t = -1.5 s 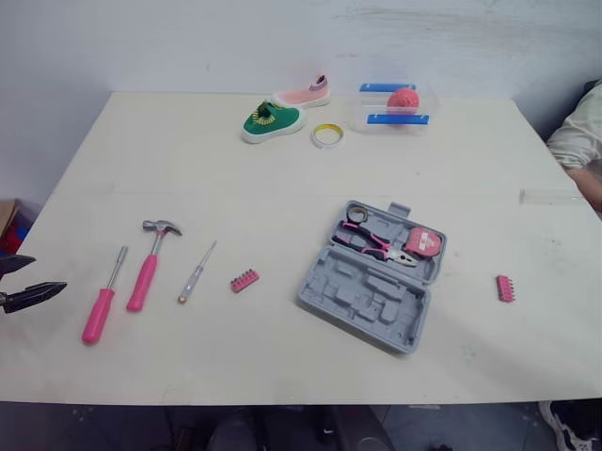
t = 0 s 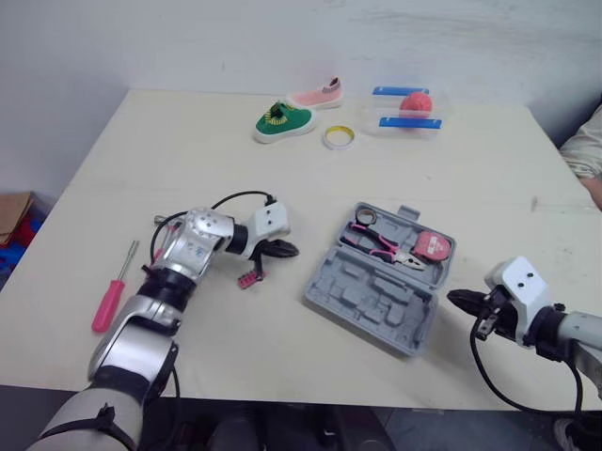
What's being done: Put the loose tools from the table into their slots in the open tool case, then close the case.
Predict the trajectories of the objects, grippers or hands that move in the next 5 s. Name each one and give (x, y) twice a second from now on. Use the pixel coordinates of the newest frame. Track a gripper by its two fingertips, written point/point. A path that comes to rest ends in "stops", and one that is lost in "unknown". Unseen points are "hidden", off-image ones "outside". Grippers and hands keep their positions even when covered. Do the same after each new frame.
grey tool case: (380, 278) (384, 280) (388, 281) (375, 279) (361, 301) (359, 304) (360, 305) (361, 306) (361, 307) (367, 309) (372, 311)
clear tester screwdriver: hidden hidden hidden hidden hidden (201, 271) (201, 272) (201, 273) (200, 273) (218, 276) (283, 295)
left gripper: (298, 250)/(298, 253) (315, 248)/(315, 250) (331, 245)/(331, 248) (333, 252)/(332, 256) (308, 288)/(307, 292) (229, 279)/(229, 282) (209, 282)/(222, 289) (190, 284)/(214, 296) (176, 282)/(210, 298) (224, 275)/(230, 280) (289, 290)/(292, 299)
right gripper: (448, 294)/(448, 297) (450, 298)/(450, 301) (452, 303)/(452, 305) (429, 282)/(430, 285) (406, 290)/(407, 293) (483, 288)/(483, 292) (451, 273)/(448, 296) (418, 258)/(412, 299) (380, 249)/(373, 305) (362, 258)/(361, 318) (394, 293)/(393, 349)

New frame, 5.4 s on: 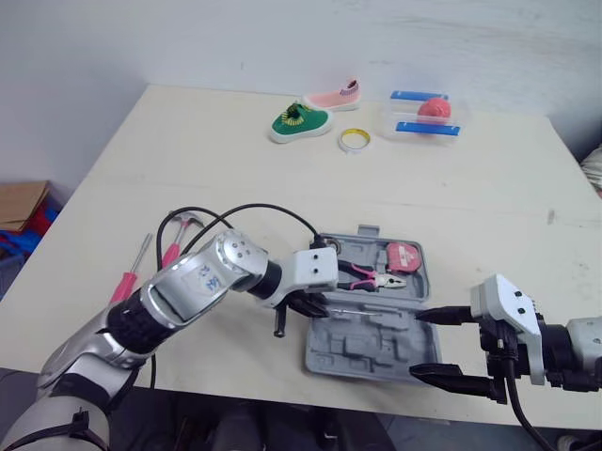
clear tester screwdriver: (342, 311) (357, 305) (359, 306) (358, 304) (357, 300) (355, 300) (356, 302) stops
left gripper: (327, 305)/(330, 315) (343, 299)/(344, 308) (347, 299)/(348, 309) (350, 294)/(352, 315) (350, 290)/(350, 304) (360, 295)/(361, 299) (357, 298)/(357, 303) (346, 296)/(346, 300) (126, 270)/(155, 291) (105, 273)/(141, 290) (118, 269)/(155, 281)
right gripper: (414, 317)/(408, 370) (415, 316)/(404, 365) (417, 316)/(404, 363) (417, 314)/(403, 360) (415, 312)/(399, 358) (417, 308)/(399, 355) (420, 307)/(403, 351) (439, 297)/(419, 339) (597, 294)/(562, 320) (565, 273)/(532, 303) (483, 248)/(458, 289)

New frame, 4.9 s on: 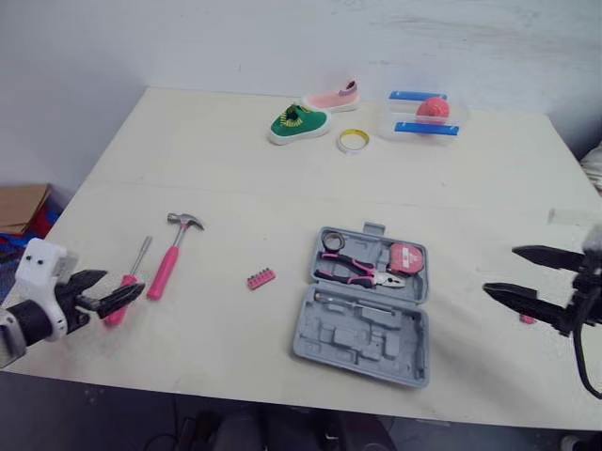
pink-handled hammer: (172, 253) (176, 251) (180, 248) (203, 243) (273, 276) (343, 309) (372, 323) (370, 324) (370, 326) (370, 329) (373, 331)
pink bit holder: (527, 310) (532, 314) (537, 317) (535, 317) hidden hidden hidden hidden hidden hidden hidden
left gripper: (108, 272)/(146, 285) (158, 256)/(193, 264) (175, 254)/(185, 258) (197, 244)/(207, 254) (262, 272)/(268, 284) (328, 301)/(330, 314) (355, 313)/(357, 329) (366, 302)/(364, 319) (365, 311)/(363, 319) (365, 318)/(364, 324) (368, 321)/(367, 327)
right gripper: (511, 250)/(483, 287) (372, 241)/(362, 297) (363, 246)/(357, 303) (377, 254)/(370, 308) (410, 280)/(399, 332) (442, 307)/(428, 357) (456, 317)/(440, 365) (457, 314)/(439, 361) (453, 312)/(435, 358) (454, 313)/(435, 358) (453, 309)/(434, 352)

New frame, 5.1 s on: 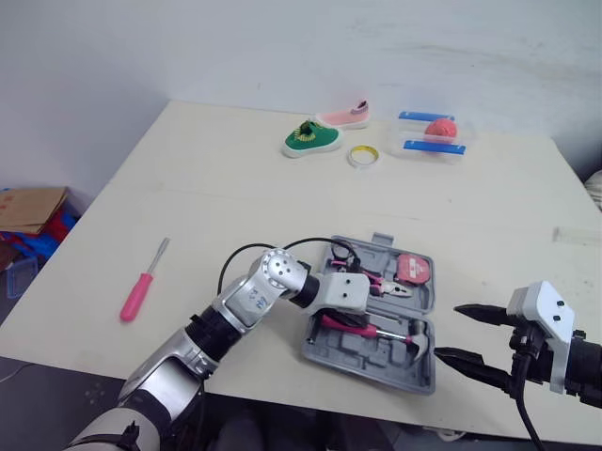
pink bit holder: hidden hidden hidden (270, 282) (266, 283) (268, 283) (280, 292) (297, 308) (311, 320) (323, 326) (335, 332)
left gripper: (369, 321)/(368, 327) (369, 324)/(367, 329) (217, 320)/(231, 331) (64, 316)/(96, 332) (143, 284)/(170, 311) (230, 266)/(251, 297) (266, 276)/(280, 303) (290, 295)/(296, 317) (310, 309)/(309, 329) (322, 313)/(320, 339) (334, 317)/(331, 350)
right gripper: (452, 308)/(434, 350) (458, 306)/(437, 348) outside outside (505, 261)/(478, 298) (427, 262)/(411, 312) (379, 275)/(371, 333) (387, 296)/(380, 352) (393, 309)/(386, 364) (397, 312)/(387, 365) (402, 315)/(388, 365)

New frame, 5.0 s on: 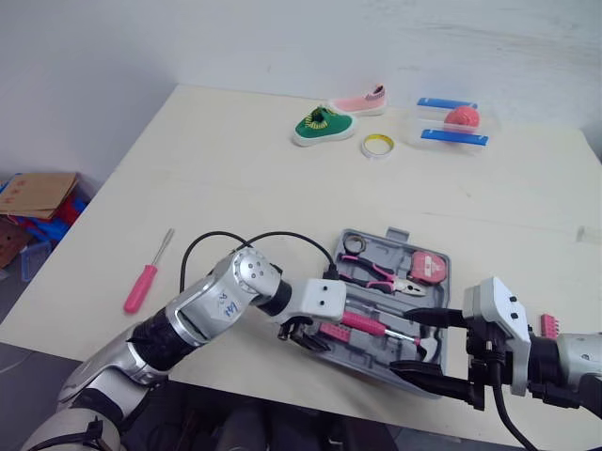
pink bit holder: (550, 328) (549, 327) (545, 326) (541, 325) (548, 330) (557, 339) (544, 323) (542, 320) (545, 319) (525, 322) (471, 333)
left gripper: (334, 317)/(331, 350) (334, 317)/(333, 334) (333, 318)/(333, 322) (269, 284)/(274, 301) (116, 274)/(142, 290) (157, 257)/(179, 286) (313, 234)/(308, 291) (342, 241)/(334, 302) (346, 239)/(339, 300) (344, 247)/(337, 306) (335, 266)/(324, 324)
right gripper: (402, 315)/(388, 365) (402, 312)/(387, 361) (401, 311)/(385, 360) (456, 308)/(432, 347) (559, 312)/(542, 339) (592, 305)/(546, 322) (546, 318)/(511, 311) (557, 325)/(516, 325) (553, 324)/(528, 325) (530, 326)/(516, 330) (478, 334)/(469, 343)

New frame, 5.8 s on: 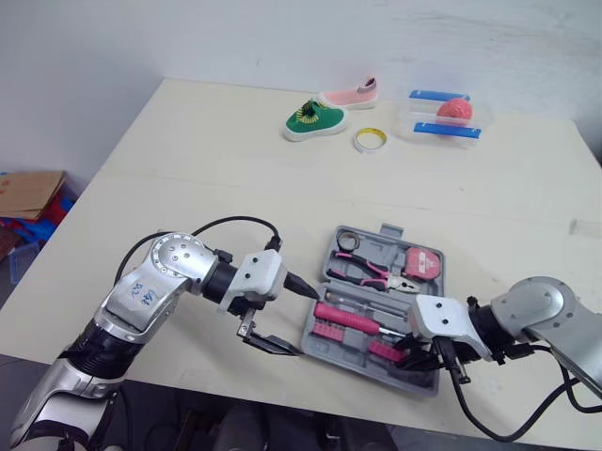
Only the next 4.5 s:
left gripper: (320, 298)/(304, 353) (322, 297)/(309, 353) (324, 289)/(312, 346) (323, 290)/(310, 346) (322, 290)/(309, 347) (322, 290)/(309, 347) (321, 287)/(308, 342) (256, 288)/(259, 327) (176, 291)/(198, 310) (95, 294)/(137, 293)
right gripper: (394, 346)/(395, 365) (385, 339)/(386, 358) (392, 314)/(391, 349) (390, 320)/(389, 340) (388, 326)/(388, 331) (384, 340)/(384, 345) (382, 341)/(383, 346) (376, 318)/(377, 338) (369, 289)/(369, 328) (362, 260)/(361, 319)

